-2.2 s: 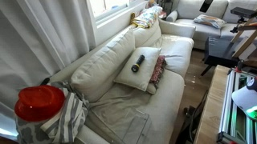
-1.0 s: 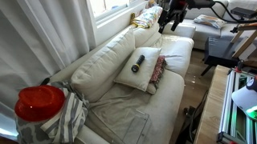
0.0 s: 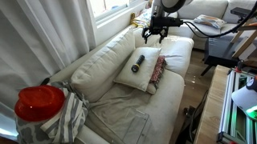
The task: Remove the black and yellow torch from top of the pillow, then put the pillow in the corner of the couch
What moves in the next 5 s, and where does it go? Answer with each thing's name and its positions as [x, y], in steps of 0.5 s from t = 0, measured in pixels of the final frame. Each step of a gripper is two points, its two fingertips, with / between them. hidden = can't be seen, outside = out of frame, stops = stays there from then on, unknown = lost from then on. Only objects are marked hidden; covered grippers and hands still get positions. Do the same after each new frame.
black and yellow torch: [138, 64] [138, 64] [138, 64] [138, 64] [138, 64] [140, 63] [142, 62] [145, 64] [155, 75] [162, 82] [160, 82]
gripper: [159, 43]/[146, 43] [157, 49]/[144, 49] [148, 55]/[137, 54] [143, 58]/[134, 56] [142, 62]/[134, 61] [141, 65]/[135, 64] [142, 64]/[137, 64] [149, 62]/[144, 62] [157, 69]/[152, 69] [158, 77]/[153, 77] [157, 71]/[148, 69]

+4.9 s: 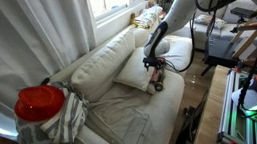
cream square pillow: [139, 68] [139, 68] [139, 68] [139, 68] [139, 68] [139, 69] [137, 68] [135, 68] [128, 74] [121, 85] [120, 87]
gripper: [156, 73]/[148, 71] [154, 70]/[146, 67] [152, 73]/[144, 69] [152, 73]/[144, 69] [153, 72]/[145, 68] [152, 73]/[146, 69] [148, 70]/[146, 69] [143, 65]/[142, 65] [133, 65]/[132, 65] [125, 71]/[124, 71] [124, 71]/[123, 71]

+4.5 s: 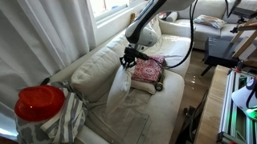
cream square pillow: [121, 86] [120, 87] [118, 89] [115, 92] [110, 96] [102, 98] [99, 97] [99, 97] [98, 96] [104, 92] [110, 86]
gripper: [125, 71]/[124, 71] [124, 72]/[123, 71] [121, 74]/[120, 73] [118, 77]/[116, 77] [110, 83]/[109, 83] [100, 82]/[98, 81] [98, 79]/[89, 76] [99, 76]/[90, 71] [98, 75]/[95, 74] [100, 72]/[99, 72] [109, 65]/[108, 65]

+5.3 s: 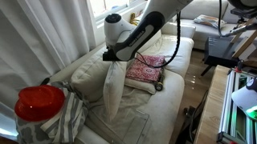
cream square pillow: [115, 83] [117, 85] [116, 96] [110, 99] [103, 103] stops
gripper: [115, 61]/[113, 61] [114, 67]/[112, 67] [115, 75]/[114, 75] [106, 81]/[104, 81] [97, 84]/[93, 83] [94, 82]/[83, 78] [93, 76]/[81, 72] [98, 69]/[86, 67] [106, 62]/[94, 63] [117, 56]/[107, 59] [120, 57]/[111, 61]

